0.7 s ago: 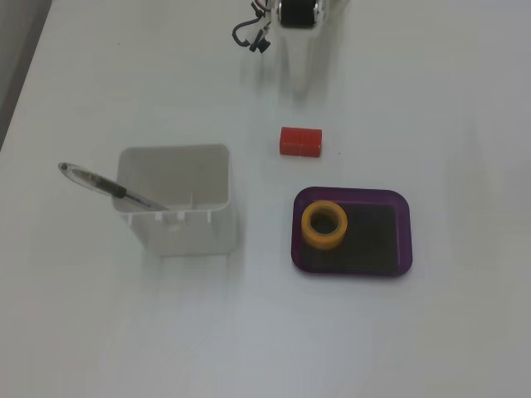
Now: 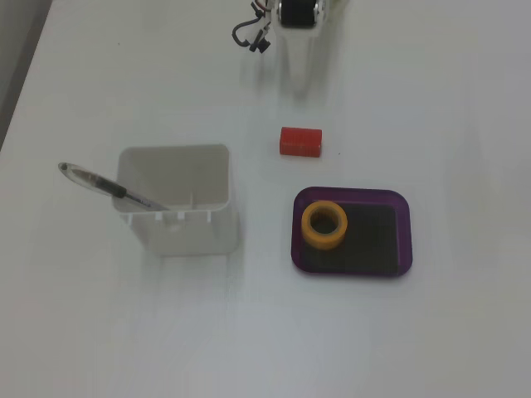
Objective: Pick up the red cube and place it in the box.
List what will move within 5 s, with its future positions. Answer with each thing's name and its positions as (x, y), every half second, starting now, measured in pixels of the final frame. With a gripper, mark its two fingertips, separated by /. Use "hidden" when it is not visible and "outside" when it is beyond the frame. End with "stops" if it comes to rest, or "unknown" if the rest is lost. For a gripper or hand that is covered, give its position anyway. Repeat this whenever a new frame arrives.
red block: (300, 142) (300, 142) (300, 142) (300, 142) (314, 122) (381, 122) (476, 143) (402, 218) (394, 223) (386, 226) (380, 222)
gripper: (295, 75)/(295, 75) (316, 61)/(316, 64) (301, 108)/(293, 139) (300, 116)/(291, 147) (298, 118)/(297, 124) (403, 63)/(407, 67) (471, 141)/(475, 146) (398, 215)/(398, 220) (391, 215)/(391, 221) (385, 219)/(385, 224) (383, 206)/(384, 234)

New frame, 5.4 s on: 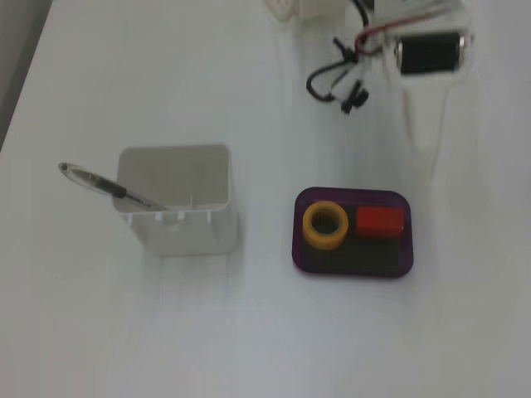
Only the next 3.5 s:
gripper: (416, 149)/(424, 178) (359, 21)/(365, 38) (314, 39)/(312, 51) (310, 70)/(311, 83) (294, 70)/(294, 70) stops

